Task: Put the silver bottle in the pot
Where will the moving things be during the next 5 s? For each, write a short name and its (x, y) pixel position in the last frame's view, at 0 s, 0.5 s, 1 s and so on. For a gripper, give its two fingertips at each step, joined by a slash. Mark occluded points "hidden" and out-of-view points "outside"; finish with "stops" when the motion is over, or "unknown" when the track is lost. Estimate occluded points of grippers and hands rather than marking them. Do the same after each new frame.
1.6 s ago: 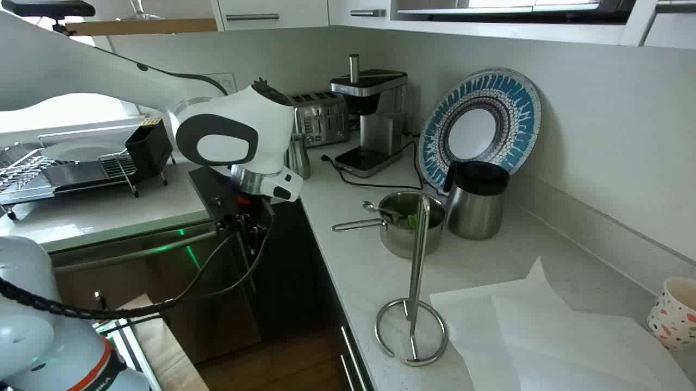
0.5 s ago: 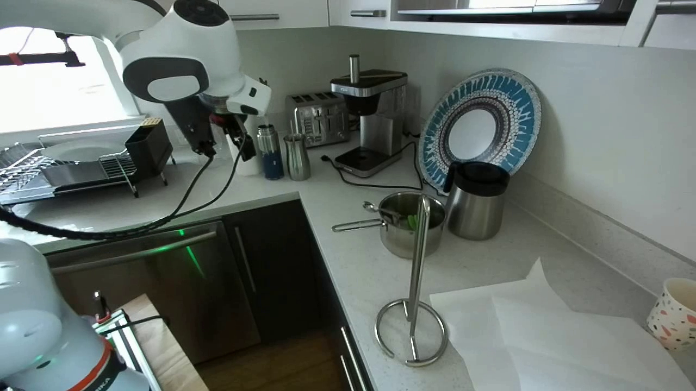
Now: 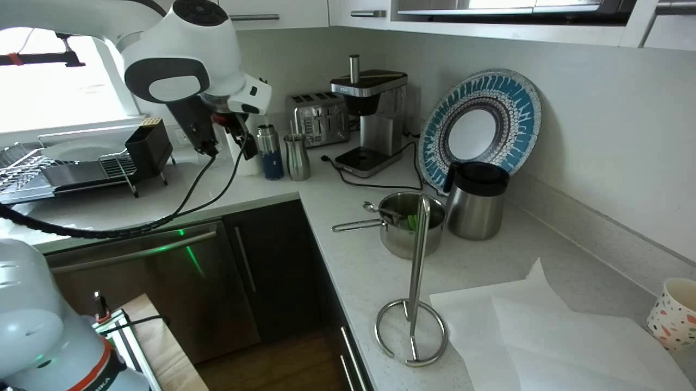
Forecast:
gripper: (250, 158)/(232, 134) (271, 140)/(251, 121) (276, 127)/(253, 117) (287, 133)/(264, 124) (281, 125)/(260, 118) (273, 123)/(253, 115) (281, 128)/(266, 119) (282, 130)/(266, 120) (279, 133)/(264, 124) (279, 137)/(266, 128) (274, 139)/(268, 136)

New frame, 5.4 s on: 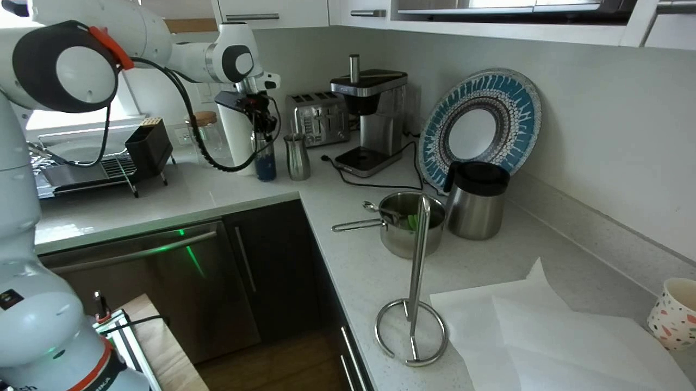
silver and blue bottle: (264, 153) (272, 150) (281, 149) (314, 159) (341, 164) (363, 166) (386, 167) (401, 172) (396, 191) (401, 199) (402, 200)
gripper: (270, 141)/(268, 140) (280, 135)/(277, 134) (290, 130)/(286, 130) (322, 136)/(318, 136) (340, 142)/(336, 143) (381, 134)/(377, 134) (396, 122)/(393, 123) (403, 143)/(401, 144) (400, 171)/(398, 170) (410, 182)/(408, 180) (406, 192)/(401, 182)

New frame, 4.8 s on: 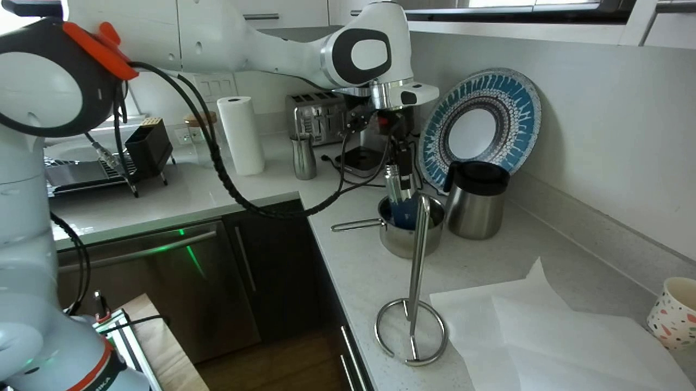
silver and blue bottle: (401, 200) (402, 200) (402, 200) (411, 201) (407, 195) (382, 185) (371, 183) (373, 187) (381, 186) stops
steel pot with long handle: (408, 223) (408, 223) (408, 224) (412, 225) (405, 216) (380, 205) (368, 205) stops
small green item: hidden hidden hidden (432, 225) hidden hidden hidden (362, 199) stops
gripper: (407, 189)/(403, 182) (405, 193)/(399, 180) (402, 195)/(400, 188) (404, 201)/(406, 196) (405, 198)/(407, 192) (378, 183)/(379, 181) (380, 190)/(380, 187) (382, 195)/(382, 188) (397, 180)/(394, 165) (406, 149)/(401, 133) (398, 132)/(382, 118)

